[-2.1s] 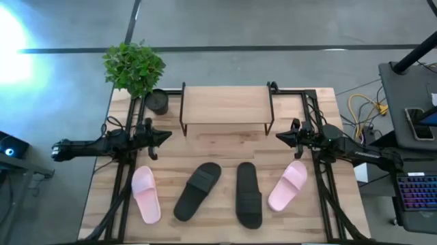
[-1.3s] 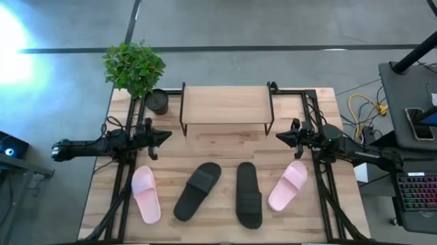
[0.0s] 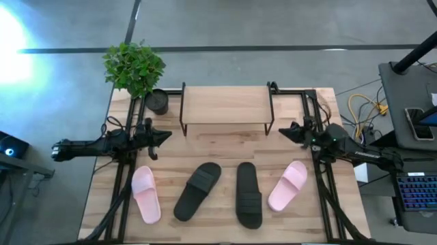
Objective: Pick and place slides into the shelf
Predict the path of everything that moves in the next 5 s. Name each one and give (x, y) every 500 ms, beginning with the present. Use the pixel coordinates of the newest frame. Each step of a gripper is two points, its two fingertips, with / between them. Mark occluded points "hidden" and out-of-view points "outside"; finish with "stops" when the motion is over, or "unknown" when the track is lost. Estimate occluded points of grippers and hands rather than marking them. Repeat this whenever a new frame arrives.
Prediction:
robot's left gripper: (172, 134)/(172, 134) (172, 134)/(172, 134) (171, 133)/(171, 133) (162, 125)/(162, 125) (152, 122)/(152, 122) (170, 145)/(170, 145) (179, 173)/(179, 173) (165, 177)/(165, 177) (162, 184)/(162, 184) (169, 188)/(169, 188) (169, 186)/(169, 186)
robot's right gripper: (279, 130)/(279, 130) (295, 121)/(295, 121) (304, 111)/(304, 111) (262, 105)/(262, 105) (253, 114)/(253, 114) (255, 136)/(255, 136) (256, 146)/(256, 146) (269, 159)/(269, 159) (291, 173)/(291, 173) (301, 178)/(301, 178) (291, 185)/(297, 179)

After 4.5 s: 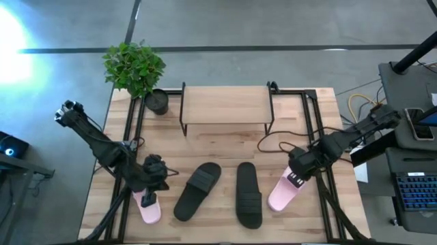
pink slide sandal: (287, 186) (287, 186) (287, 186) (287, 186) (288, 186) (290, 182) (290, 181) (277, 188) (263, 163) (250, 131) (240, 105)
robot's left gripper: (169, 188)/(169, 188) (169, 186)/(169, 186) (168, 184)/(168, 184) (168, 180)/(168, 180) (168, 178)/(168, 178) (168, 176)/(168, 176) (170, 173)/(170, 173) (171, 171)/(171, 171) (172, 170)/(172, 170) (173, 168)/(173, 168) (174, 165)/(174, 165)
robot's right gripper: (301, 178)/(301, 178) (291, 185)/(297, 179) (296, 183)/(301, 177) (289, 188)/(294, 181) (293, 183)/(299, 178) (296, 176)/(301, 171) (297, 171)/(298, 170) (278, 175)/(278, 175) (260, 137)/(260, 137) (246, 100)/(246, 100) (241, 90)/(241, 90)

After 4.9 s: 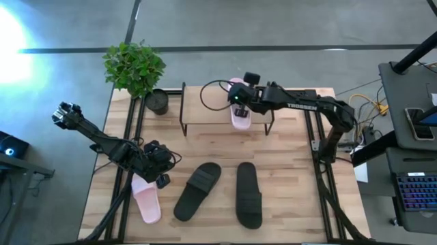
robot's right gripper: (240, 91)/(240, 91) (240, 92)/(240, 92) (241, 99)/(242, 95) (244, 102)/(247, 95) (246, 115)/(250, 108) (247, 134)/(249, 133) (236, 143)/(236, 143) (245, 130)/(245, 130) (253, 134)/(254, 134) (274, 110)/(274, 110) (261, 98)/(261, 98)

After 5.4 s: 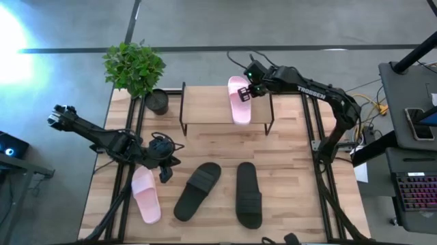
pink slide sandal: (146, 194) (146, 194) (146, 194) (146, 194) (146, 194) (146, 194) (147, 191) (147, 188) (150, 185) (172, 168) (199, 139)
robot's left gripper: (180, 161)/(180, 161) (180, 165)/(180, 165) (165, 184)/(165, 184) (148, 190)/(148, 190) (135, 204)/(137, 209) (137, 192)/(141, 199) (137, 181)/(143, 187) (140, 172)/(144, 177) (144, 174)/(144, 174) (172, 147)/(172, 147) (202, 115)/(202, 115)
robot's right gripper: (251, 92)/(251, 92) (265, 94)/(265, 94) (272, 122)/(272, 122) (276, 138)/(279, 133) (273, 140)/(281, 130) (272, 138)/(282, 128) stops

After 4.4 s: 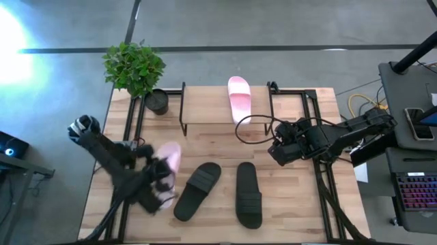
pink slide sandal: (166, 175) (197, 142) (204, 127) (211, 113) (217, 99) (216, 103) (215, 107) stops
robot's left gripper: (168, 158)/(168, 158) (198, 123)/(198, 123) (209, 101)/(209, 101) (216, 88)/(216, 88) (215, 85)/(215, 85) (215, 88)/(216, 88) (211, 89)/(214, 96) (212, 93)/(214, 101) (198, 108)/(202, 114) (195, 112)/(196, 113) (200, 118)/(200, 118)
robot's right gripper: (274, 137)/(282, 130) (274, 137)/(282, 130) (277, 134)/(285, 128) (277, 130)/(286, 125) (278, 131)/(286, 126) (277, 131)/(286, 126) (277, 131)/(286, 126) (277, 131)/(286, 126) (267, 129)/(272, 127) (264, 108)/(264, 108) (255, 102)/(255, 102)

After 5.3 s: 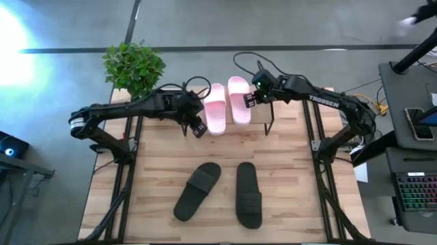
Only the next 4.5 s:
pink slide sandal: (215, 109) (219, 106) (217, 105) (217, 105) (216, 105) (216, 104) (216, 103) stops
robot's left gripper: (202, 121)/(202, 122) (208, 116)/(209, 116) (202, 108)/(202, 108) (196, 108)/(196, 108) (212, 131)/(212, 131) (219, 135)/(220, 136) (218, 127)/(218, 128) (219, 129)/(219, 130) (205, 121)/(206, 121) (202, 119)/(203, 120)
robot's right gripper: (255, 97)/(256, 97) (252, 104)/(252, 104) (249, 108)/(249, 108) (255, 108)/(255, 108) (256, 100)/(257, 100) (258, 98)/(258, 98) (259, 98)/(259, 98) (259, 107)/(259, 107) (257, 105)/(257, 105) (250, 100)/(250, 100)

